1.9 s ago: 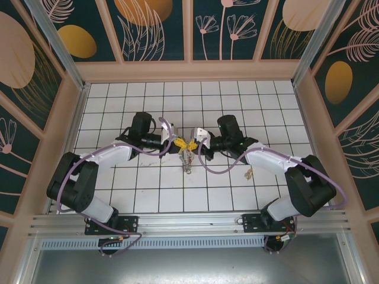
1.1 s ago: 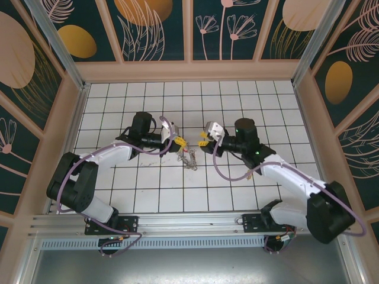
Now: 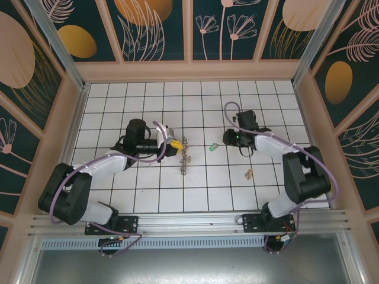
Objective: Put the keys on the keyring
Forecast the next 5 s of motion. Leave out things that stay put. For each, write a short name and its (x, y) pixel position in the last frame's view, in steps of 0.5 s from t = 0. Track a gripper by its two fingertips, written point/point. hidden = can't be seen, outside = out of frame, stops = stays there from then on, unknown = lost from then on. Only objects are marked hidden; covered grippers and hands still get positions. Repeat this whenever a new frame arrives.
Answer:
robot's right gripper: (226, 139)/(231, 140) (211, 140)/(216, 140) (212, 142)/(217, 141) (212, 143)/(218, 142) (214, 144)/(220, 142) (215, 143)/(219, 142) (219, 140)/(222, 139) (222, 139)/(228, 138) (224, 140)/(228, 142) (222, 140)/(226, 142) (222, 142)/(225, 143)

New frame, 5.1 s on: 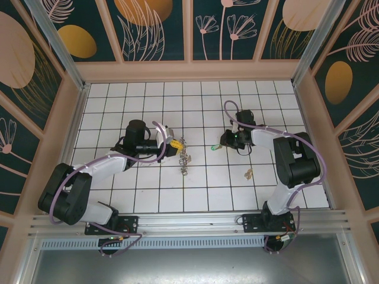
key with green tag: (216, 147) (216, 147) (216, 147) (216, 147) (216, 147) (216, 147) (217, 144) (218, 134) (206, 138) (195, 137) (192, 140)
robot's right gripper: (222, 142)/(225, 143) (221, 143)/(223, 144) (221, 143)/(223, 144) (221, 143)/(222, 144) (221, 143)/(223, 144) (221, 142)/(222, 143) (222, 142)/(222, 142) (219, 129)/(220, 129) (208, 133)/(208, 133) (195, 132)/(195, 132) (192, 140)/(192, 140)

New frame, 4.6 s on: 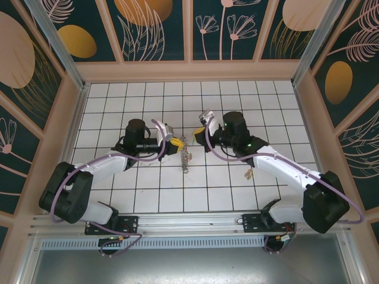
key with green tag: (194, 137) (191, 140) (189, 144) (185, 144) stops
robot's right gripper: (194, 134)/(194, 134) (191, 140)/(191, 140) (189, 143)/(189, 143) (186, 143)/(186, 143) (185, 139)/(185, 139) (185, 140)/(185, 140) (187, 141)/(187, 141) (186, 142)/(186, 141) (185, 141)/(185, 141) (185, 139)/(185, 139) (186, 138)/(186, 138)

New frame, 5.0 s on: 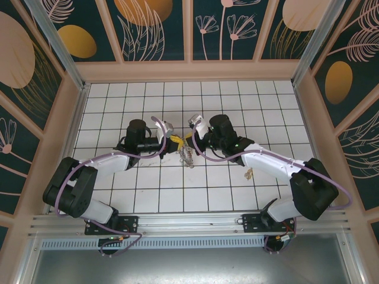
key with red tag: (189, 152) (190, 151) (191, 150) (191, 150) (192, 150) (193, 151) (189, 154) (197, 152) stops
key with green tag: (185, 141) (186, 141) (186, 141) (187, 137) (189, 134) (188, 137) stops

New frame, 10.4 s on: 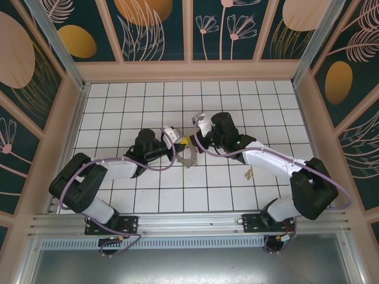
key with red tag: (196, 151) (196, 152) (197, 152) (196, 152) (196, 151) (196, 150) (196, 149) (197, 148) (203, 148) (202, 149) (195, 149)

